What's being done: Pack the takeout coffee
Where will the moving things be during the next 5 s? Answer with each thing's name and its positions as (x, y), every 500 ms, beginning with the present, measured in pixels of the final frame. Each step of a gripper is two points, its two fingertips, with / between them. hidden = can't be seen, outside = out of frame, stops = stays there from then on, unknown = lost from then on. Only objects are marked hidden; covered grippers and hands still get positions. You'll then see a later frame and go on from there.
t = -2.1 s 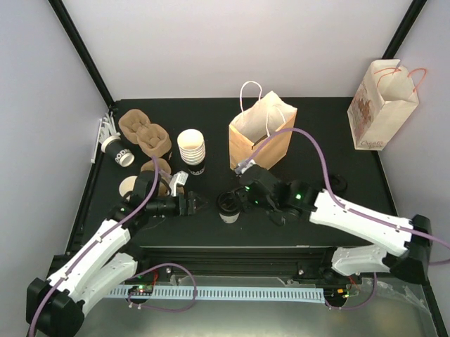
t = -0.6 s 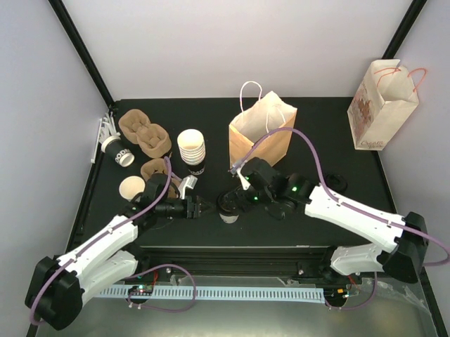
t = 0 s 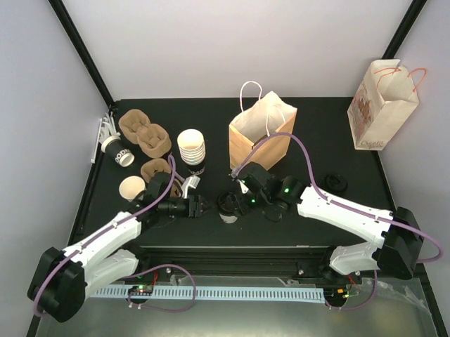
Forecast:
left gripper: (214, 204)/(214, 207) (216, 202)/(215, 205) (218, 200)/(217, 203) (219, 197)/(218, 200) (219, 197)/(219, 201) (219, 196)/(219, 201) (219, 196)/(219, 200) (219, 196)/(219, 200) stops
right gripper: (226, 197)/(233, 213) (229, 194)/(234, 207) (232, 192)/(236, 201) (234, 192)/(237, 200) (234, 194)/(236, 201) stops

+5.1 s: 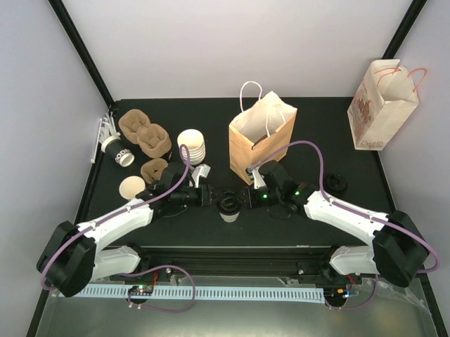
left gripper: (223, 194)/(222, 199) (226, 191)/(226, 195) (230, 176)/(229, 181) (227, 197)/(225, 201) (231, 209)/(228, 215) (236, 207)/(233, 215) (238, 204)/(236, 215) stops
right gripper: (238, 195)/(239, 201) (238, 193)/(240, 199) (236, 188)/(238, 193) (233, 186)/(236, 191) (228, 188)/(232, 193) (226, 190)/(232, 195) stops

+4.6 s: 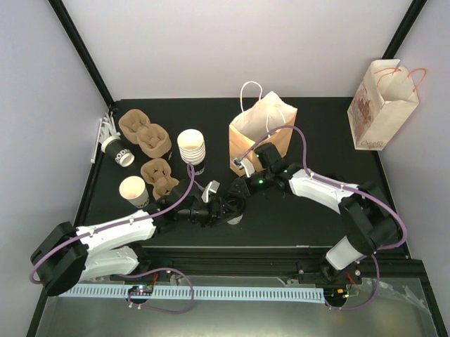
white coffee cup with black lid: (234, 209) (235, 209) (237, 209) (240, 211) (243, 213) stops
left gripper: (240, 204)/(238, 214) (240, 204)/(238, 213) (234, 201)/(233, 208) (231, 199)/(230, 203) (230, 196)/(228, 200) (229, 193)/(227, 197) (231, 192)/(229, 196) (233, 194)/(231, 198) (235, 196)/(234, 201) (238, 198)/(236, 204) (240, 198)/(238, 203)
right gripper: (228, 192)/(233, 197) (228, 191)/(233, 197) (235, 188)/(239, 194) (241, 185)/(245, 191) (246, 181)/(250, 186) (253, 181)/(256, 186) (262, 188)/(264, 193) (258, 195)/(261, 200) (254, 202)/(257, 208) (250, 209)/(253, 215) (248, 210)/(251, 217)

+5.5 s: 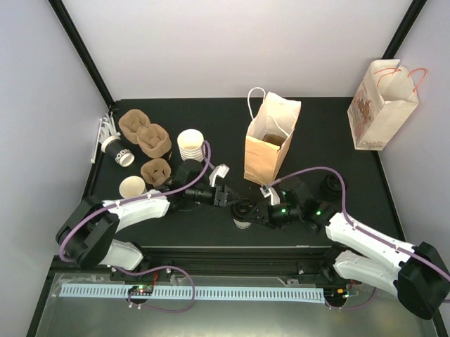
white coffee cup with black lid: (243, 213) (243, 209) (244, 204) (248, 203) (247, 205) stops
left gripper: (243, 198)/(240, 203) (243, 195)/(240, 200) (243, 192)/(240, 196) (239, 192)/(237, 196) (233, 193)/(231, 197) (228, 195)/(226, 199) (227, 201)/(226, 204) (231, 201)/(230, 205) (235, 199)/(234, 204) stops
right gripper: (245, 213)/(248, 219) (247, 206)/(250, 213) (249, 199)/(252, 206) (252, 196)/(254, 204) (254, 197)/(256, 205) (252, 197)/(255, 206) (242, 198)/(247, 212) (236, 197)/(243, 213) stops

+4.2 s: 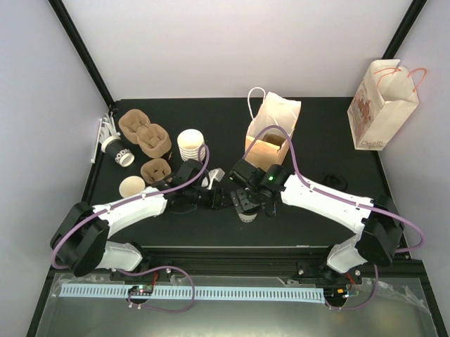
white coffee cup with black lid: (247, 207) (247, 207) (247, 207) (249, 207) (252, 204) (255, 202) (255, 211) (255, 212) (256, 207) stops
left gripper: (236, 199)/(235, 204) (237, 198)/(236, 204) (238, 197)/(237, 204) (234, 195)/(232, 200) (219, 186)/(216, 191) (213, 173)/(210, 181) (229, 160)/(224, 170) (246, 147)/(242, 156) (255, 139)/(251, 147) (258, 132)/(255, 140) (259, 128)/(256, 135)
right gripper: (235, 197)/(243, 213) (236, 197)/(243, 213) (236, 198)/(244, 213) (237, 199)/(245, 215) (241, 197)/(249, 213) (249, 194)/(256, 212) (254, 201)/(260, 221) (256, 202)/(260, 222) (258, 198)/(261, 218) stops

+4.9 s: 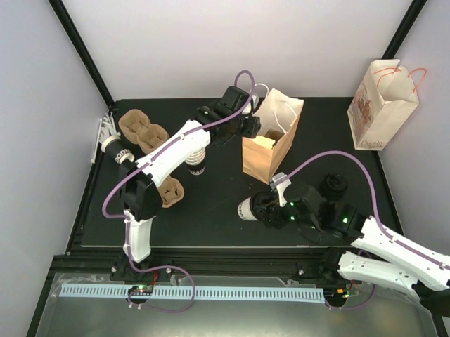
white coffee cup with black lid: (256, 207) (256, 197) (257, 187) (254, 180) (251, 173) (239, 174) (232, 202) (231, 224) (239, 221) (240, 218) (241, 218)
brown paper bag with white handles: (271, 135) (264, 147) (257, 160) (245, 173) (233, 186) (229, 190) (229, 195) (237, 219) (240, 222) (241, 225) (244, 226)
left gripper: (260, 126)/(257, 134) (249, 135)/(245, 144) (237, 145)/(233, 154) (225, 157)/(220, 166) (213, 170)/(207, 177) (209, 173)/(203, 182) (210, 179)/(204, 189) (213, 205)/(208, 213) (218, 218)/(213, 225) (218, 220)/(213, 227) (218, 222)/(212, 229)
right gripper: (259, 198)/(262, 218) (265, 186)/(265, 206) (271, 175)/(268, 195) (264, 170)/(261, 189) (258, 164)/(254, 182) (244, 165)/(239, 182) (230, 195)/(230, 213) (235, 215)/(226, 232) (247, 212)/(232, 226) (248, 211)/(232, 223) (250, 213)/(232, 222)

